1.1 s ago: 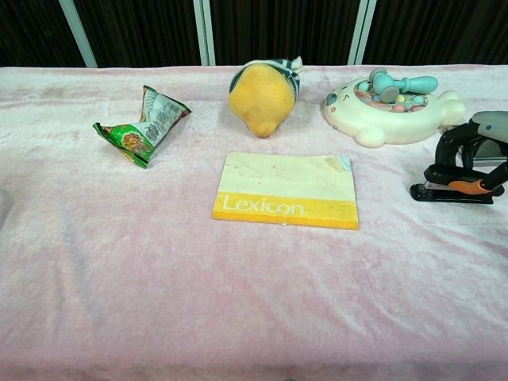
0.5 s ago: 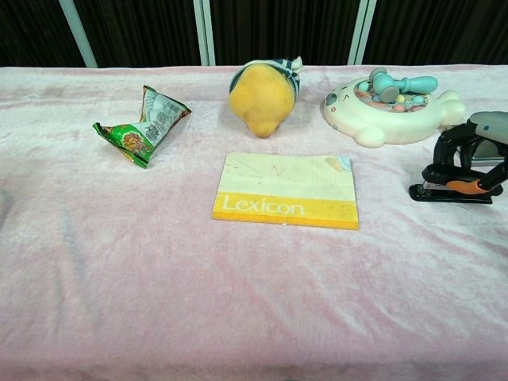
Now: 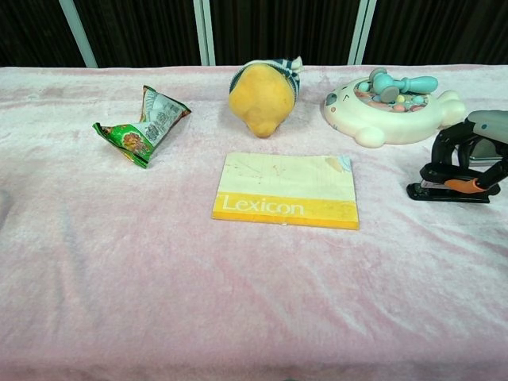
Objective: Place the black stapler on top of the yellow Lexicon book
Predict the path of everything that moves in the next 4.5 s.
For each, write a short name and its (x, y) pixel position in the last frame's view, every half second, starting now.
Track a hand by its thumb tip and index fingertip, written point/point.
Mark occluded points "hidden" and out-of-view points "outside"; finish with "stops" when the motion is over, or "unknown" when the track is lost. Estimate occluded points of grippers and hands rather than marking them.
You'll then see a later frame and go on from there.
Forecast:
black stapler: (453, 184) (443, 174) (401, 157) (338, 155) (286, 165) (293, 166) (295, 170) stops
right robot hand: (445, 183)/(436, 167) (436, 173)/(426, 156) (394, 153)/(385, 135) (327, 150)/(321, 133) (271, 162)/(267, 146) (278, 163)/(274, 147) (279, 168)/(274, 153) (279, 170)/(272, 154) (307, 146)/(290, 104) outside

